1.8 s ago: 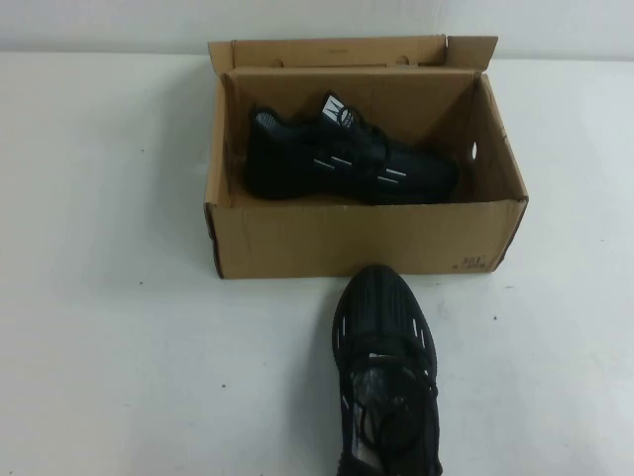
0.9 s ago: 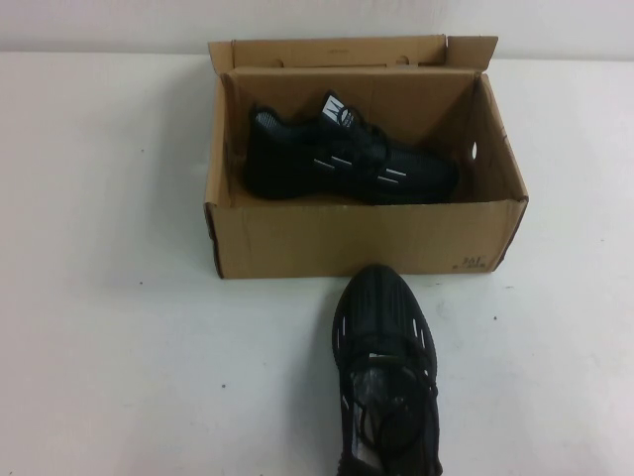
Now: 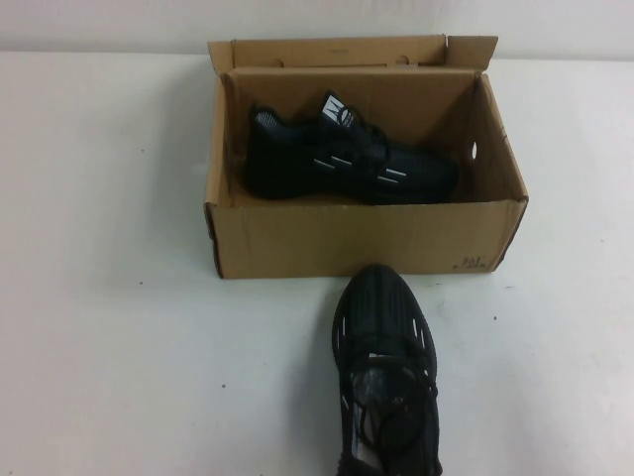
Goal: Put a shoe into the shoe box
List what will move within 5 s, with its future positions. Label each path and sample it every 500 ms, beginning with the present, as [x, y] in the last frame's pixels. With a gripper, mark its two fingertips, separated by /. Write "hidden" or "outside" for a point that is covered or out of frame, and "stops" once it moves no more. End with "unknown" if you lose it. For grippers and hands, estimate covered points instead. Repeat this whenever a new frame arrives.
black sneaker with white stripes: [385, 380] [385, 380] [385, 380] [385, 380] [385, 380] [385, 380] [385, 380] [385, 380] [378, 373] [371, 345] [382, 302]
robot's left gripper: outside outside outside outside outside outside outside outside outside [54, 357]/[54, 357] [150, 316]/[150, 316]
robot's right gripper: outside outside outside outside outside [505, 282]/[505, 282] [376, 384]/[376, 384] [329, 426]/[365, 413] [341, 428]/[347, 426] [375, 362]/[376, 360] [463, 295]/[463, 293]

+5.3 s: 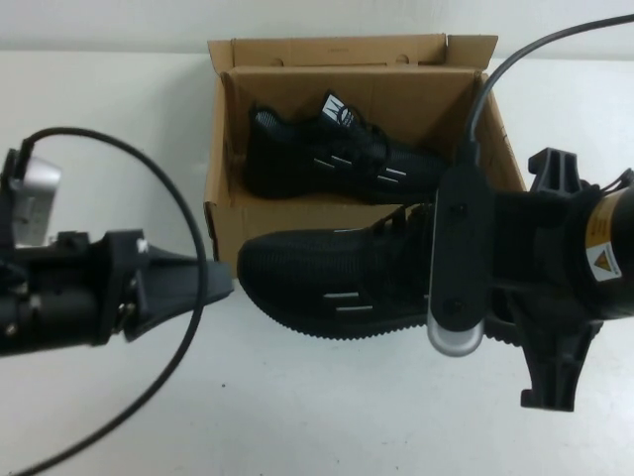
black sneaker with white stripes: [388, 276] [403, 270] [378, 261] [365, 260] [370, 268] [381, 284] [386, 277] [379, 230] [369, 187] [363, 167] [365, 162]
robot's left gripper: [227, 278]/[227, 278] [237, 254]/[253, 217] [248, 265]/[267, 219] [267, 269]/[285, 235] [271, 258]/[276, 249] [271, 265]/[277, 258] [262, 260]/[268, 253] [254, 209]/[262, 203] [230, 165]/[238, 158] [241, 152]/[248, 145] [247, 149]/[254, 141]
robot's right gripper: [475, 298]/[476, 296] [498, 294]/[498, 292] [460, 286]/[460, 284] [452, 288]/[453, 286] [444, 299]/[445, 294] [437, 364]/[452, 264] [483, 233]/[552, 156] [445, 112]/[506, 151] [462, 37]/[510, 94] [399, 98]/[445, 149] [362, 81]/[393, 123]

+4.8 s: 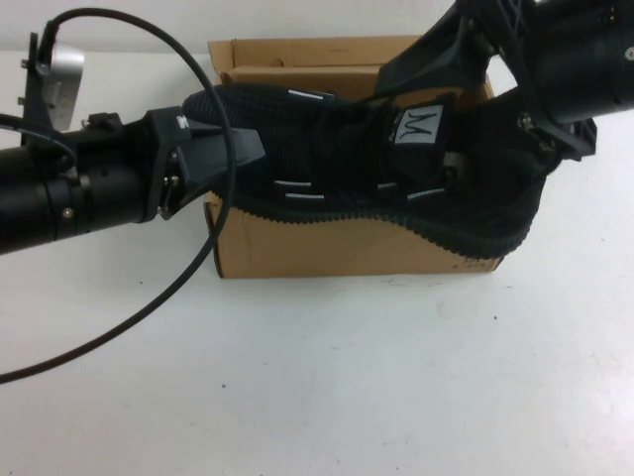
black sneaker with white stripes: [369, 167] [359, 156] [362, 153] [372, 154] [416, 136] [460, 118] [426, 99] [378, 155] [353, 185] [346, 193] [346, 194]
robot's left gripper: [248, 150]/[256, 142] [244, 143]/[252, 135] [244, 139]/[252, 132] [246, 145]/[280, 120] [233, 131]/[273, 115] [214, 175]/[217, 176] [114, 158]/[114, 158] [106, 175]/[106, 175] [105, 175]/[106, 175] [107, 181]/[108, 181] [66, 184]/[67, 184]
robot's right gripper: [384, 86]/[427, 136] [330, 90]/[354, 127] [337, 125]/[340, 128] [340, 138]/[341, 139] [419, 110]/[420, 111] [451, 80]/[452, 81] [415, 70]/[416, 71] [356, 131]/[357, 131] [340, 174]/[344, 176] [401, 90]/[429, 94] outside

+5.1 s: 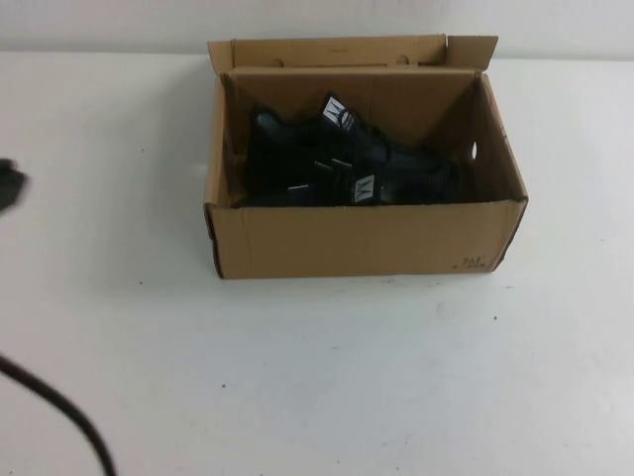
robot's left gripper: [13, 177]/[13, 178] outside outside outside outside outside outside stops

